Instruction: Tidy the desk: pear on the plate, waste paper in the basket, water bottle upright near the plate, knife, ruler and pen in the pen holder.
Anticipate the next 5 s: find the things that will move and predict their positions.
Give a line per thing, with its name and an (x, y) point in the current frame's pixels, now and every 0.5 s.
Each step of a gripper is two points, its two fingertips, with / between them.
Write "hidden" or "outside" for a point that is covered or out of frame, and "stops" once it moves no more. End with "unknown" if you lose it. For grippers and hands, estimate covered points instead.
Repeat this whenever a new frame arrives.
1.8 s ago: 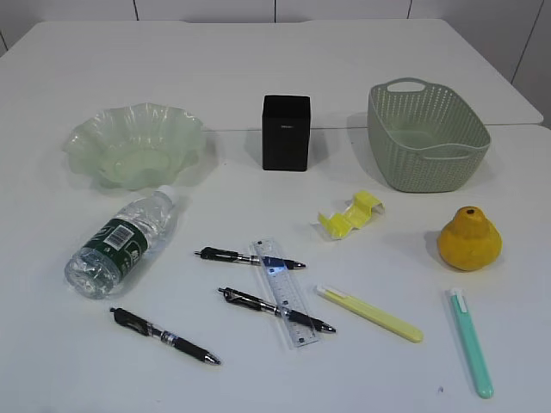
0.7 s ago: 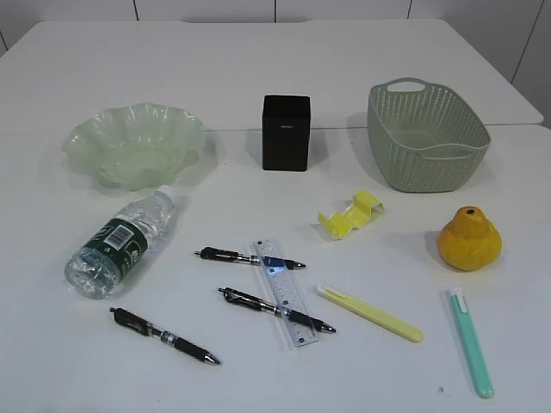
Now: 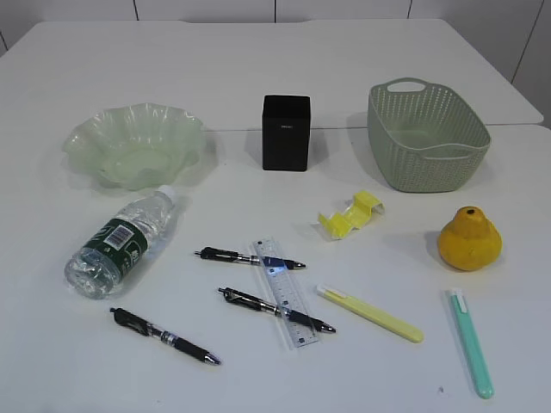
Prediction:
robot's right gripper: outside outside outside outside outside outside outside (539, 136)/outside (481, 159)/(520, 160) (458, 189)/(501, 190) (444, 198)/(485, 198)

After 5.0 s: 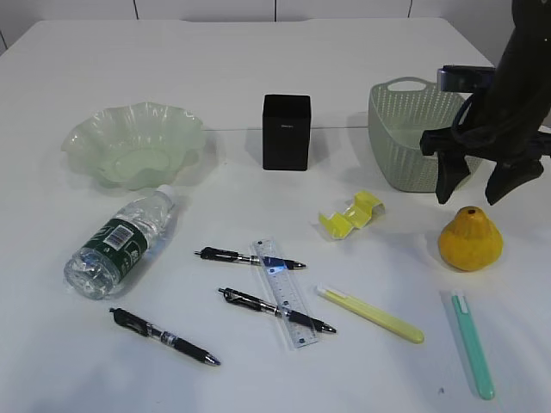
yellow pear: (469, 240) (469, 240) (469, 240) (469, 240) (469, 240) (469, 240) (469, 239) (469, 238) (469, 237) (473, 235) (469, 219)
robot's right gripper: (444, 198)/(485, 198) (448, 204)/(489, 203) (452, 209)/(493, 206) (451, 219)/(491, 216) (451, 226)/(491, 223) (455, 228)/(496, 224) (461, 226)/(488, 223) (464, 224)/(486, 222) (463, 221)/(484, 219) (467, 227)/(488, 224) (466, 203)/(488, 202)

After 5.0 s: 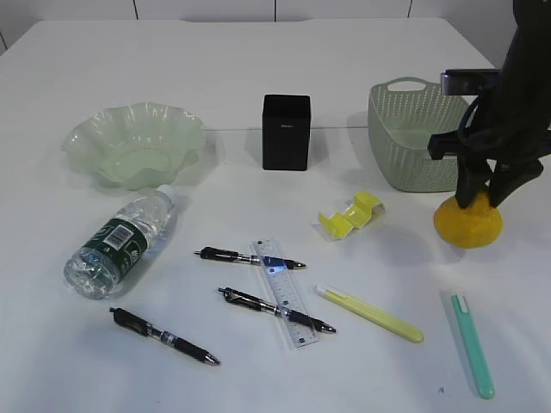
yellow pear: (468, 218) (429, 186) (365, 156) (327, 118) (296, 83) (288, 67) (290, 79) (274, 95) (257, 112) (258, 114) (258, 117)
robot's left gripper: outside outside outside outside outside outside outside outside outside (16, 102)/(45, 129) (91, 116)/(115, 143)
robot's right gripper: (464, 201)/(486, 200) (432, 167)/(452, 168) (379, 136)/(394, 139) (363, 116)/(376, 117) (321, 64)/(329, 66) (317, 54)/(325, 58) (321, 63)/(330, 69) (294, 86)/(305, 91) (285, 93)/(297, 98) (286, 96)/(298, 101) (284, 99)/(296, 105)

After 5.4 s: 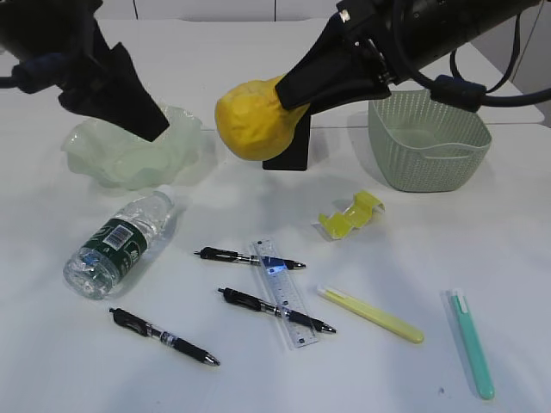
yellow pear: (259, 119) (262, 122) (263, 122) (265, 123) (271, 133) (270, 133) (269, 135) (269, 136) stops
robot's left gripper: (135, 103)/(157, 129) (196, 109)/(217, 146) (214, 96)/(238, 137) (232, 103)/(259, 141) (254, 112)/(280, 152) (255, 113)/(285, 152) (256, 117)/(286, 154) (257, 119)/(288, 156) (257, 118)/(290, 156) stops
robot's right gripper: (285, 100)/(297, 105) (287, 104)/(300, 109) (288, 104)/(301, 109) (289, 105)/(301, 110) (294, 114)/(307, 118) stops

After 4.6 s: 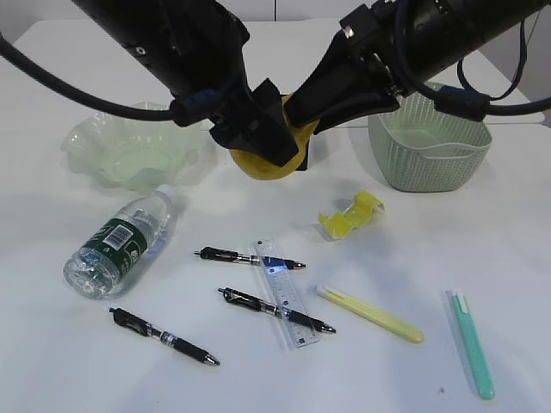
yellow pear: (269, 138) (270, 140) (270, 143) (270, 146) (270, 148) (270, 149) (269, 150) (269, 150) (269, 150) (271, 160) (273, 170)
robot's left gripper: (259, 121)/(289, 154) (258, 122)/(293, 156) (259, 131)/(296, 163) (260, 134)/(297, 165) (261, 138)/(294, 166) (261, 143)/(291, 167) (261, 143)/(291, 168) (261, 143)/(291, 167) (261, 143)/(290, 167) (264, 160)/(293, 183) (265, 162)/(293, 185)
robot's right gripper: (293, 115)/(305, 120) (293, 116)/(305, 121) (293, 120)/(306, 124) (293, 123)/(306, 127) (294, 123)/(306, 128) (293, 125)/(306, 129) (293, 125)/(306, 129) (292, 124)/(305, 129) (292, 124)/(305, 129) (276, 98)/(292, 108) (280, 106)/(304, 118)

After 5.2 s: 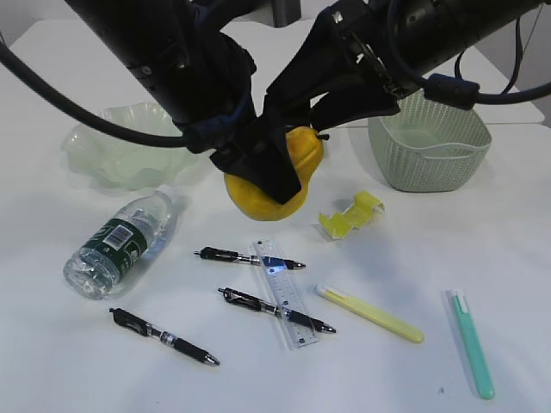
yellow pear: (272, 174) (257, 176) (243, 179) (230, 184) (222, 164) (202, 88) (182, 15) hidden hidden hidden hidden
robot's left gripper: (261, 163)/(289, 188) (239, 165)/(264, 194) (233, 165)/(258, 194) (223, 172)/(246, 202) (216, 150)/(238, 181) (197, 73)/(226, 99) outside outside outside outside outside
robot's right gripper: (276, 104)/(309, 122) (278, 108)/(311, 125) (295, 128)/(329, 136) (302, 128)/(336, 133) (328, 141)/(361, 135) (336, 144)/(370, 136) (340, 144)/(376, 138) (340, 144)/(377, 138) (341, 144)/(378, 138) (346, 145)/(383, 138) (346, 144)/(383, 137)

